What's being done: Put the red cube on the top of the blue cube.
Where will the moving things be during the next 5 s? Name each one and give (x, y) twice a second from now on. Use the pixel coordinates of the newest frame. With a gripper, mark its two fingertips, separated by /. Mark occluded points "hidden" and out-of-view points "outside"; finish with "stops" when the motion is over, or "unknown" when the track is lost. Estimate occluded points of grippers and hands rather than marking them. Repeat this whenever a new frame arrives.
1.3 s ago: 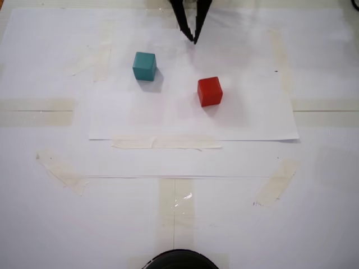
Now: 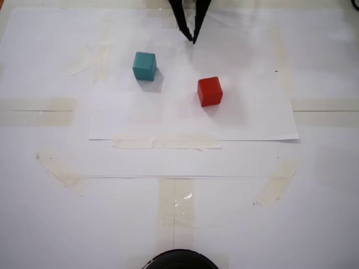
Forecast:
black robot gripper: (191, 40)/(194, 43) (190, 31)/(193, 34) (188, 21)/(192, 24) (187, 10)/(191, 13) (209, 16)/(213, 20) (213, 50)/(217, 53) (216, 67)/(220, 69) (205, 77)/(221, 74) (190, 86)/(223, 78) (187, 95)/(222, 86) (191, 99)/(225, 91)

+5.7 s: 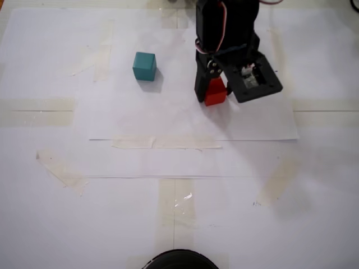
red cube: (214, 91) (216, 91) (203, 77) (190, 62) (174, 53) (156, 50) (141, 48) (141, 53) hidden hidden hidden
black robot gripper: (201, 101)/(227, 94) (203, 103)/(228, 93) (190, 88)/(215, 80) (176, 73)/(201, 68) (161, 62)/(186, 59) (143, 58)/(168, 56) (129, 56)/(153, 55) (129, 61)/(154, 60) (123, 61)/(155, 61) (118, 61)/(156, 62) (115, 60)/(160, 63)

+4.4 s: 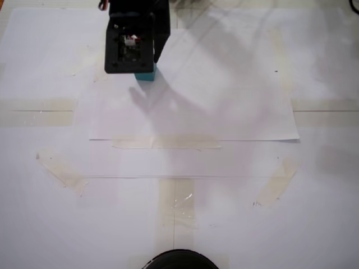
red cube: hidden hidden hidden (142, 53) (142, 53) (142, 53) (159, 57) (187, 64) (215, 71) (219, 70) (208, 63)
teal blue cube: (145, 66) (145, 66) (145, 66) (145, 66) (145, 66) (145, 66) (146, 70) (147, 77) (149, 84) stops
black robot gripper: (118, 62)/(155, 62) (116, 60)/(159, 63) (113, 59)/(162, 63) (112, 29)/(169, 36) outside outside outside outside outside outside outside

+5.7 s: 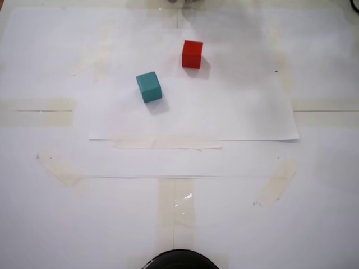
black robot gripper: outside outside (197, 1)/(201, 5) (197, 13)/(200, 16) (192, 26)/(201, 27) (184, 32)/(203, 32) (171, 38)/(207, 39) (171, 48)/(208, 49) (171, 53)/(207, 55) (174, 57)/(207, 58) (175, 61)/(205, 62)

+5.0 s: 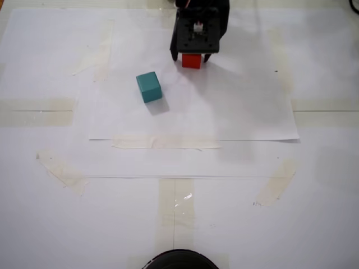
red cube: (192, 54) (187, 54) (197, 52) (183, 52) (169, 51) (160, 51) hidden (144, 68) (144, 68) hidden hidden
black robot gripper: (175, 61)/(205, 62) (176, 61)/(198, 62) (186, 59)/(209, 58) (171, 59)/(195, 57) (156, 59)/(181, 56) (143, 66)/(169, 61) (134, 76)/(160, 71) (130, 77)/(156, 72) (130, 78)/(157, 73) (131, 81)/(157, 76) (133, 84)/(158, 78)

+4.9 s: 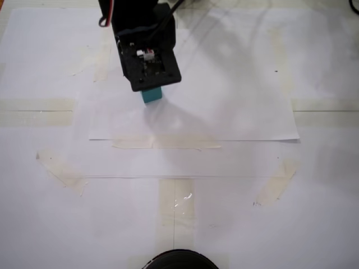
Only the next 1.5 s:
black robot gripper: (132, 83)/(157, 77) (135, 86)/(161, 80) (126, 85)/(163, 80) (117, 83)/(165, 81)

